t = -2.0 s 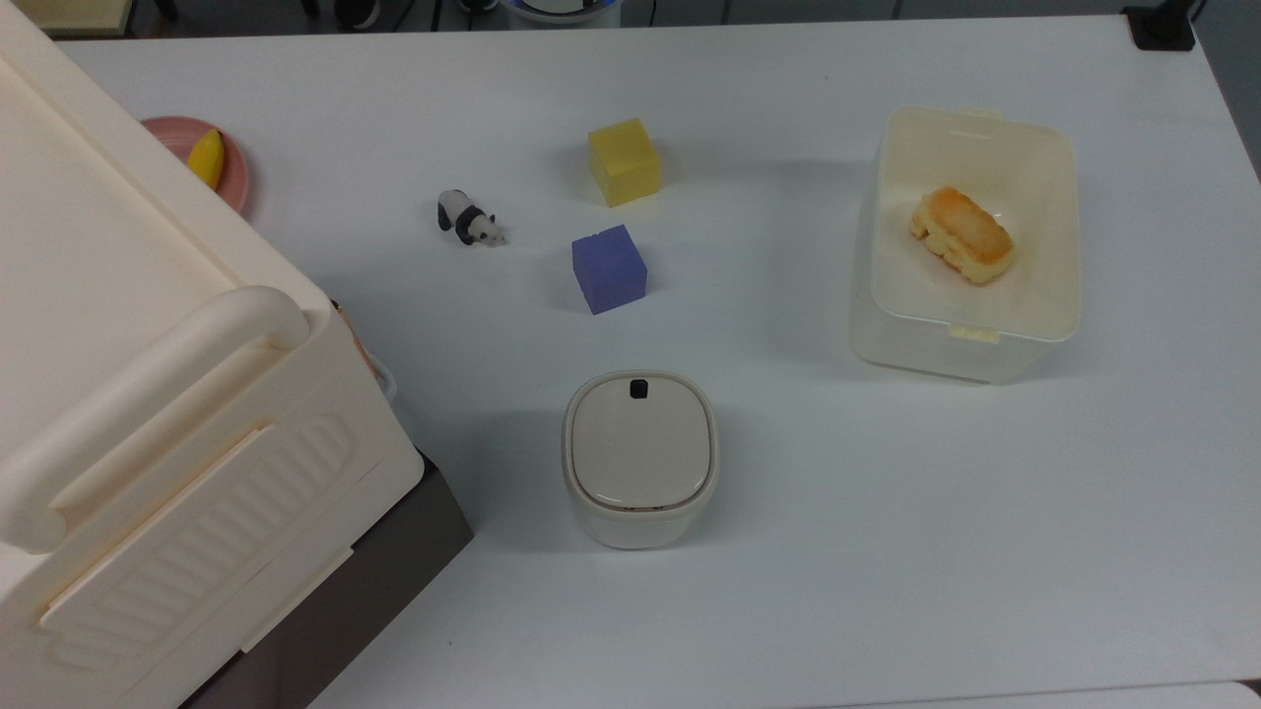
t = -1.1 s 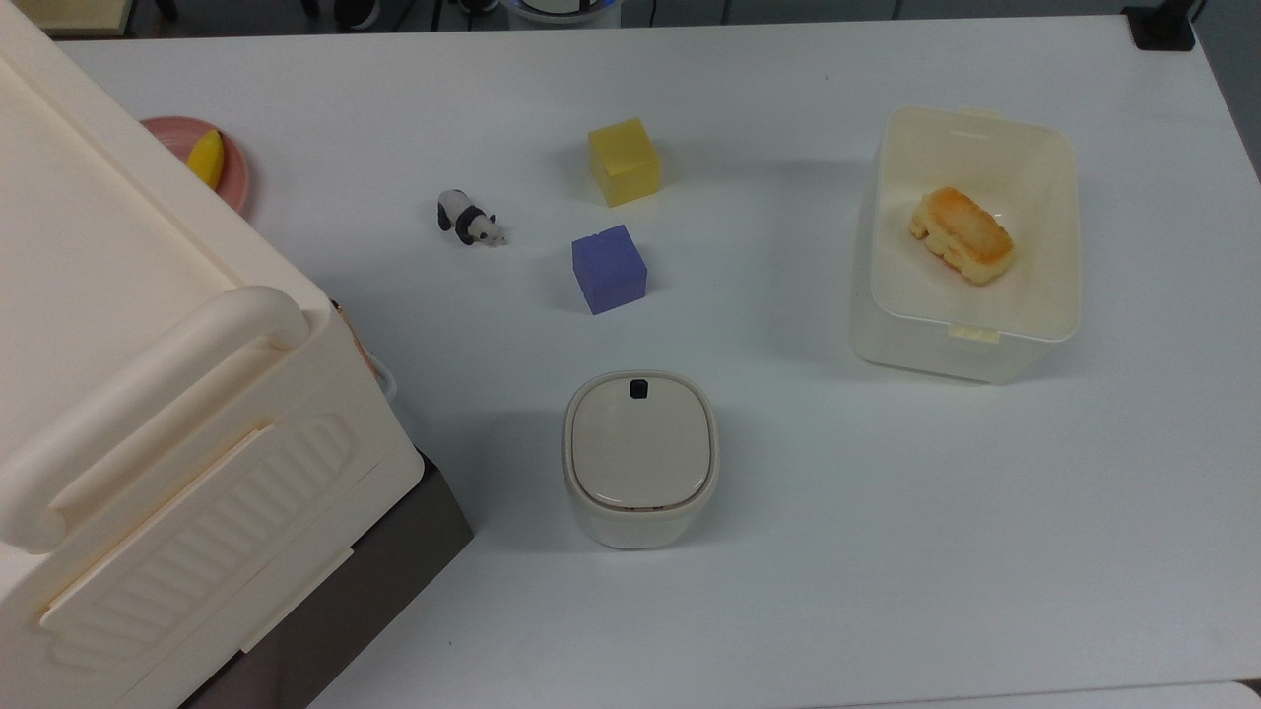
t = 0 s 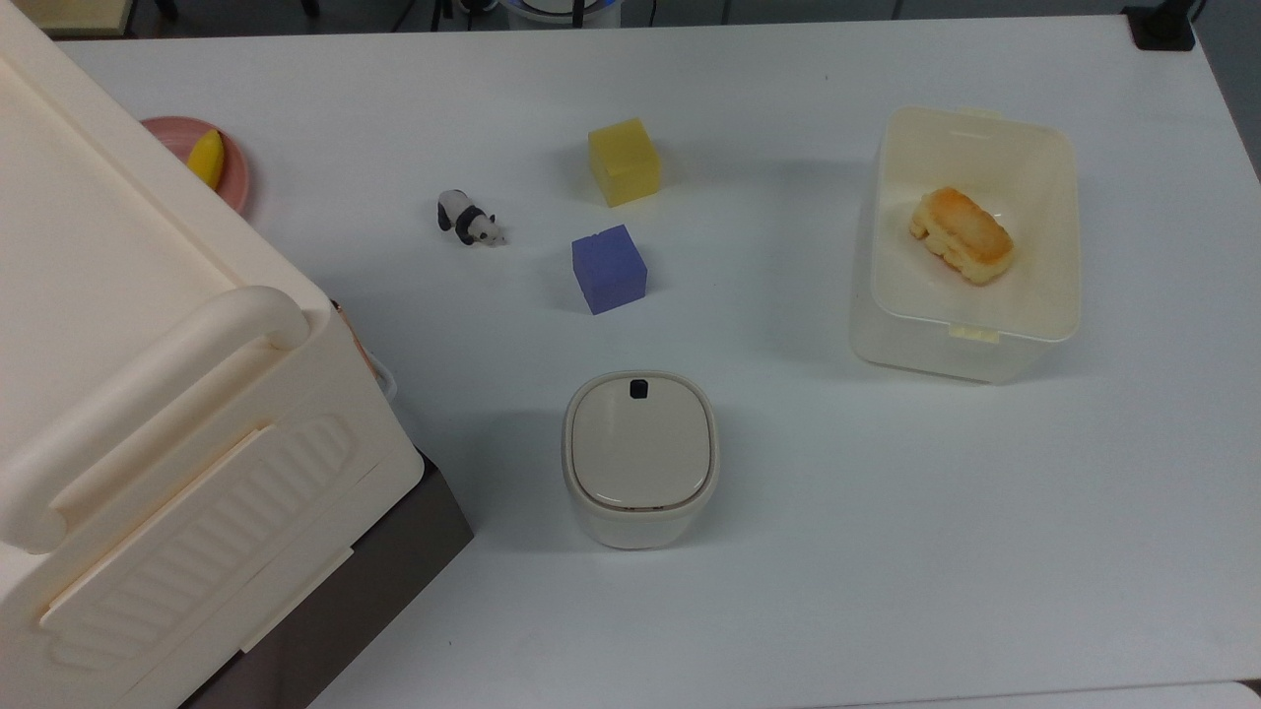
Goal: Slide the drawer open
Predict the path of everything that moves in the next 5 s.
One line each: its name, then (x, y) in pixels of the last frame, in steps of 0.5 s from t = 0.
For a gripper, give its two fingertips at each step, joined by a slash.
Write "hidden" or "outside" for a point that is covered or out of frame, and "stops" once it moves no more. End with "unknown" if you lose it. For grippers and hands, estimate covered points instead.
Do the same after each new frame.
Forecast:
gripper: (453, 10)/(570, 19) (446, 16)/(564, 26) (425, 27)/(544, 39) (424, 70)/(535, 82) (428, 103)/(528, 115) (428, 130)/(525, 140) (377, 172)/(478, 180) (336, 220)/(439, 228) (322, 225)/(428, 234) (310, 261)/(416, 269) (292, 273)/(395, 279)

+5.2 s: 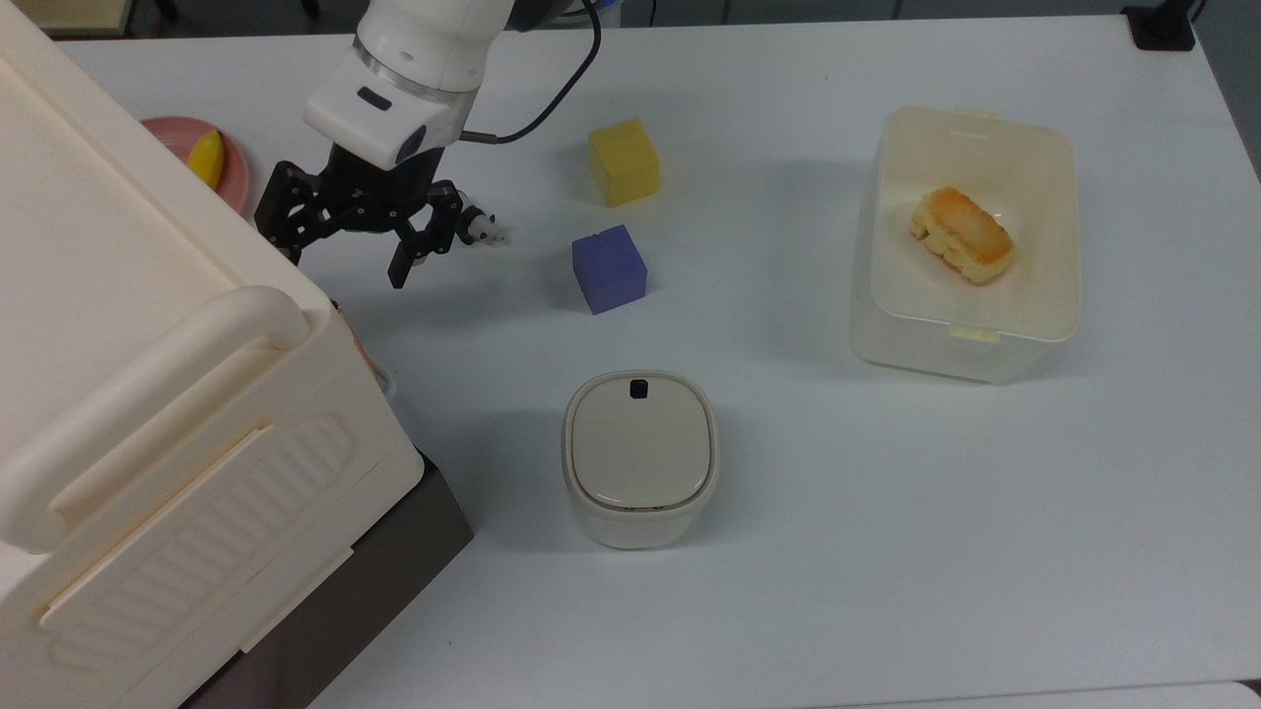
gripper: (289, 276)/(390, 281) (309, 280)/(404, 289) (302, 280)/(394, 290) (284, 283)/(376, 293) (287, 294)/(360, 301) (276, 299)/(345, 307) (271, 305)/(328, 312) (273, 307)/(324, 312) (277, 308)/(330, 314) (294, 313)/(346, 318) (301, 316)/(340, 319)

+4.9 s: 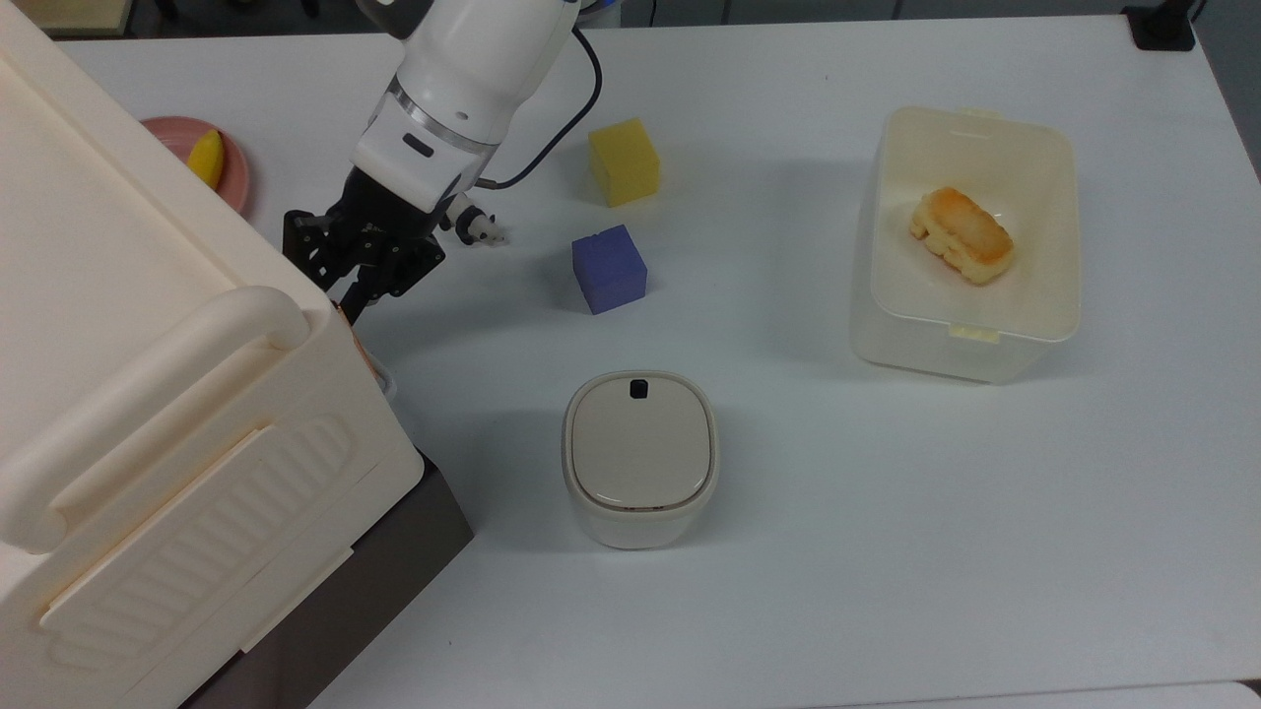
brown wooden drawer with white handle: (288, 394) (288, 394) (288, 394) (288, 394) (288, 394) (292, 392) (310, 377) (329, 359) (352, 339) stops
gripper: (299, 315)/(342, 319) (308, 318)/(332, 320) (311, 319)/(331, 320) (311, 319)/(331, 320) (311, 319)/(331, 320) (314, 316)/(334, 318) (333, 303)/(352, 304) (354, 284)/(373, 286) (380, 264)/(397, 266) (422, 238)/(423, 238) (403, 234)/(437, 238)

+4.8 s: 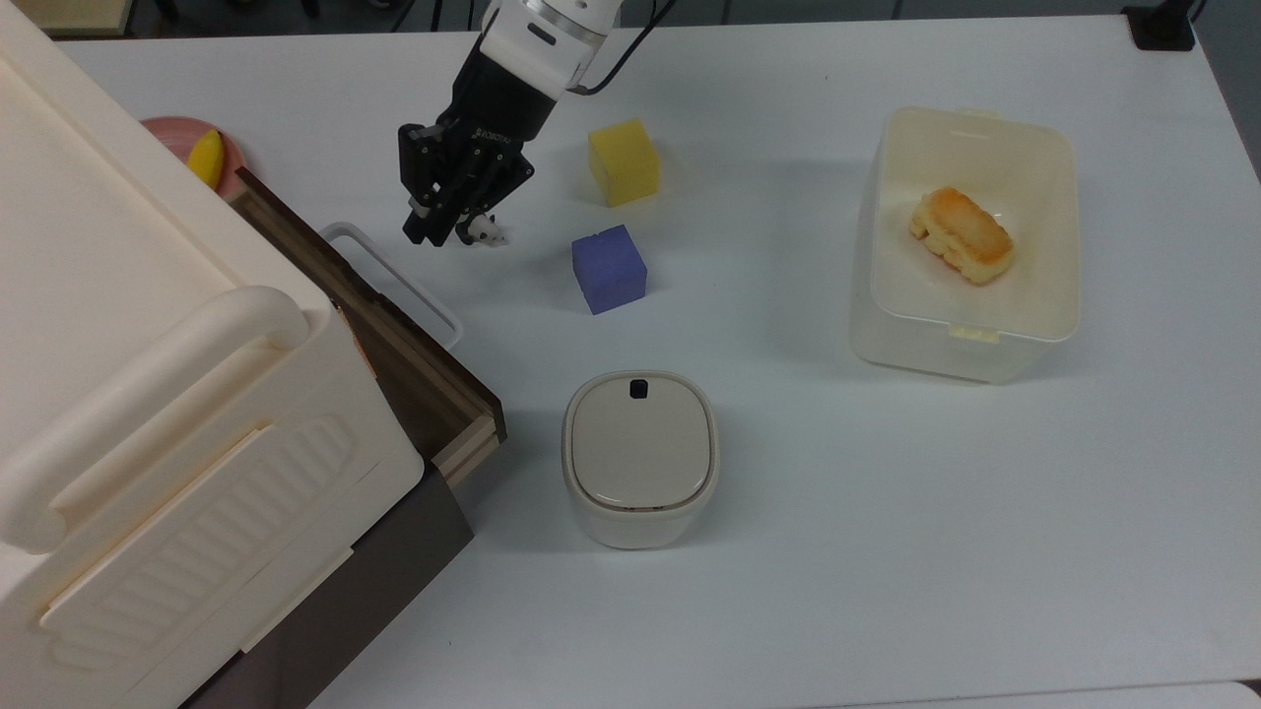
gripper: (414, 237)/(430, 239) (397, 233)/(442, 239) (383, 256)/(426, 259) (358, 275)/(394, 277) (368, 283)/(385, 284) (368, 283)/(385, 284) (369, 283)/(385, 284) (370, 283)/(386, 283) (372, 281)/(389, 282) (379, 277)/(395, 278) (394, 270)/(410, 272)

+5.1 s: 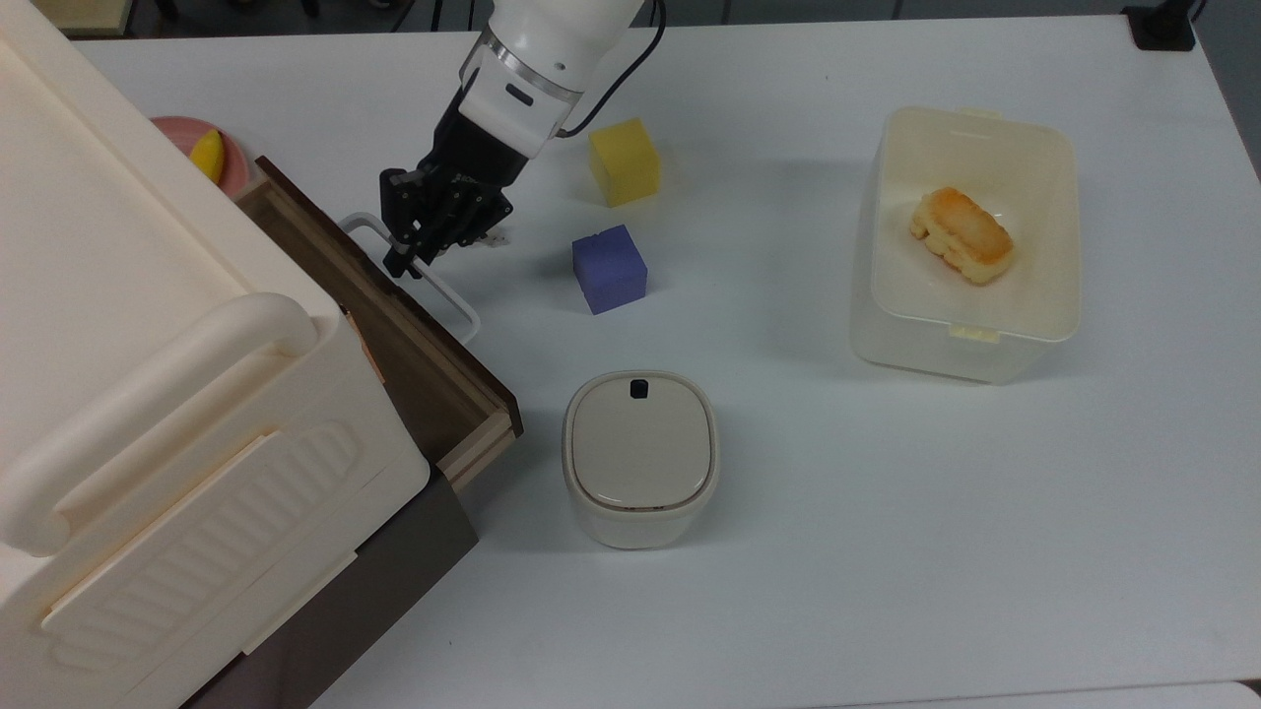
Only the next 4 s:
gripper: (395, 270)/(411, 271) (384, 258)/(449, 264) (381, 255)/(451, 264) (338, 210)/(437, 233) (353, 129)/(464, 154) (469, 57)/(581, 72) (512, 42)/(625, 56) (520, 43)/(633, 55) (504, 52)/(618, 70)

